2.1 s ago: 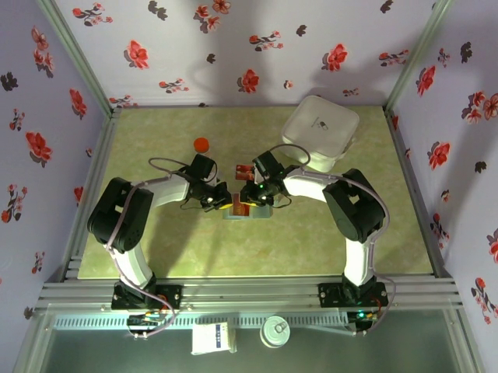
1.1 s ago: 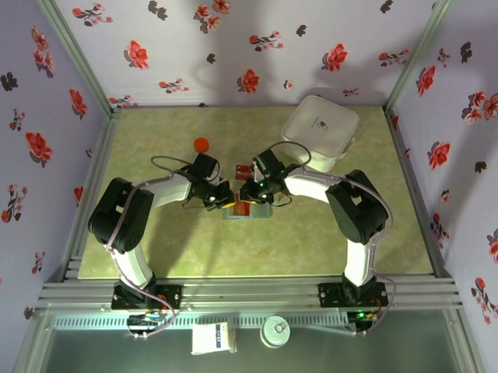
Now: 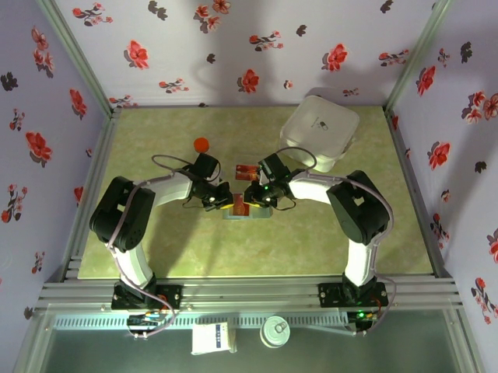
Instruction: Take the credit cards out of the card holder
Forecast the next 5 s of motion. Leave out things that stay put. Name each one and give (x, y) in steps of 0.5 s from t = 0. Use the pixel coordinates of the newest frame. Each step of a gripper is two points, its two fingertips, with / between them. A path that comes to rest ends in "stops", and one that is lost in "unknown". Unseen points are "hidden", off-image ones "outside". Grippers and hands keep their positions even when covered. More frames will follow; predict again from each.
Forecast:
red credit card: (241, 204) (241, 204) (242, 204) (243, 203) (250, 200) (258, 192) (264, 181) (256, 168) (250, 166) (249, 171) (249, 173)
robot's right gripper: (246, 201)/(250, 203) (246, 201)/(251, 203) (244, 200)/(247, 201) (249, 200)/(251, 201) (254, 198)/(254, 198) (261, 186)/(261, 186) (266, 179)/(266, 179) (256, 166)/(256, 166) (249, 159)/(249, 159) (249, 166)/(250, 163) (252, 166)/(253, 162)

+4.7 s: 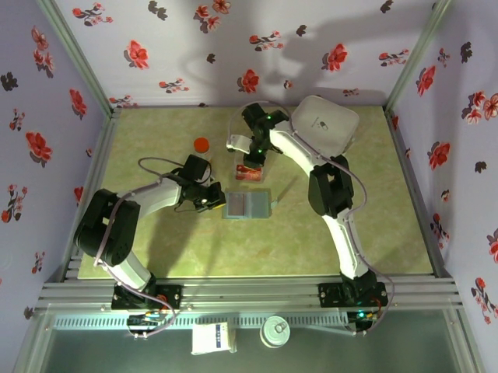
robot's left gripper: (224, 203)/(224, 203) (225, 201)/(225, 201) (225, 205)/(225, 205) (225, 205)/(225, 205) (225, 205)/(225, 205) (225, 206)/(225, 206) (225, 206)/(225, 206) (225, 205)/(225, 205) (230, 200)/(231, 199) (233, 204)/(237, 202) (235, 203)/(239, 201)
robot's right gripper: (248, 166)/(249, 162) (250, 165)/(253, 161) (247, 185)/(250, 184) (239, 187)/(241, 187) (234, 195)/(240, 197) (235, 201)/(239, 202) (238, 202)/(243, 203) (241, 203)/(246, 204) stops

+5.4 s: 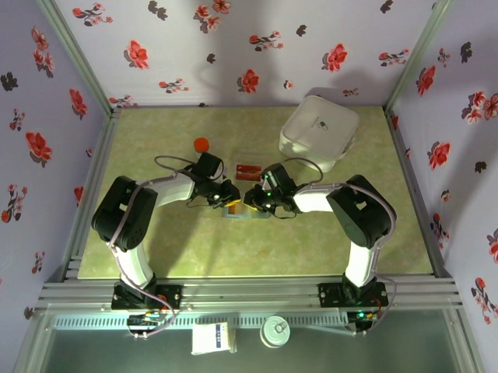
robot's left gripper: (237, 201)/(240, 200) (242, 198)/(244, 196) (255, 195)/(258, 194) (256, 196)/(263, 193) (235, 194)/(241, 191) (227, 203)/(232, 200) (228, 203)/(232, 200) (228, 198)/(230, 197) (228, 201)/(229, 201) stops
robot's right gripper: (245, 202)/(248, 204) (251, 190)/(254, 191) (265, 188)/(269, 190) (267, 190)/(273, 193) (257, 194)/(262, 196) (248, 196)/(253, 197) (246, 196)/(251, 198) (245, 198)/(250, 200) (244, 200)/(249, 202) stops

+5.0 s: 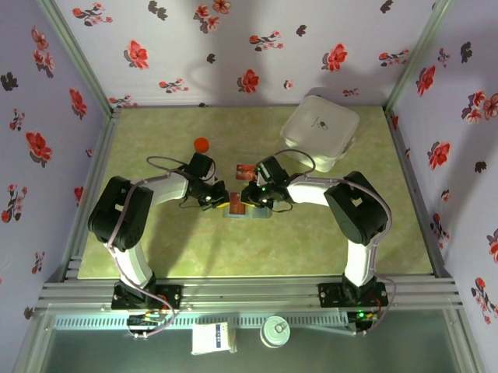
robot's right gripper: (242, 201)/(245, 202) (245, 201)/(248, 202) (245, 202)/(249, 203) (246, 200)/(250, 201) (249, 200)/(254, 201) (248, 201)/(252, 203) (245, 198)/(249, 200) (248, 201)/(252, 203) (247, 201)/(251, 203) (245, 199)/(247, 200) (252, 199)/(253, 199)

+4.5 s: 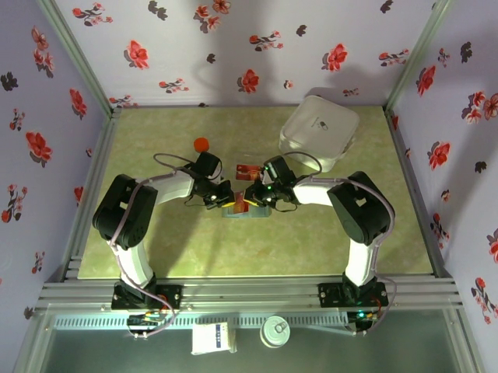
red credit card: (241, 202) (247, 202) (256, 203) (265, 194) (265, 180) (257, 168) (251, 166) (250, 166) (249, 168) (248, 172) (247, 173)
robot's left gripper: (234, 203)/(234, 203) (234, 203)/(234, 203) (232, 205)/(232, 205) (227, 200)/(227, 200) (224, 202)/(224, 202) (225, 202)/(225, 202) (226, 198)/(226, 198) stops
robot's right gripper: (245, 199)/(247, 200) (253, 199)/(254, 199) (260, 199)/(260, 199) (267, 189)/(267, 189) (265, 176)/(265, 175) (256, 166)/(256, 166) (250, 162)/(250, 162) (249, 160)/(249, 160) (250, 164)/(250, 163) (253, 167)/(254, 164) (249, 173)/(252, 171)

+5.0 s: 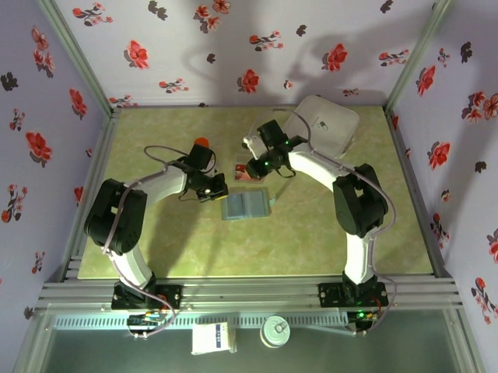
robot's left gripper: (226, 195)/(226, 195) (224, 204)/(224, 204) (224, 204)/(224, 204) (225, 202)/(225, 202) (225, 202)/(225, 202) (225, 203)/(225, 203) (225, 204)/(225, 204) (225, 204)/(225, 204) (228, 196)/(229, 195) (236, 200)/(239, 198) (236, 201)/(239, 200)
robot's right gripper: (249, 173)/(252, 171) (236, 185)/(240, 185) (241, 191)/(245, 192) (237, 196)/(244, 198) (236, 199)/(241, 200) (235, 202)/(240, 203) (237, 205)/(243, 206) (243, 203)/(248, 205) stops

